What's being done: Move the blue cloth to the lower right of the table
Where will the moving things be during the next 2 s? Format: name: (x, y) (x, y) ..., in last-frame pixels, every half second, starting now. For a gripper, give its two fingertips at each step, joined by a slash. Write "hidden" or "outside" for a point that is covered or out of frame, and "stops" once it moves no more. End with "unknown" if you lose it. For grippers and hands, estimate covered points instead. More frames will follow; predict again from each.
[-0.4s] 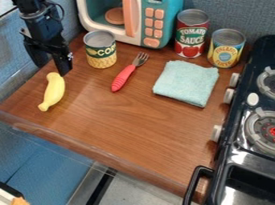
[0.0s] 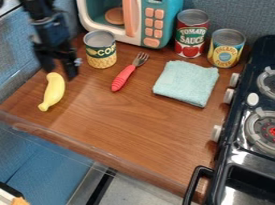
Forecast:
light blue folded cloth: (186, 83) (186, 83) (186, 83) (181, 90) (157, 120)
black robot gripper: (49, 71)/(71, 80) (123, 64)/(146, 75) (175, 75)/(199, 86) (171, 87)/(193, 99) (147, 115)/(170, 130)

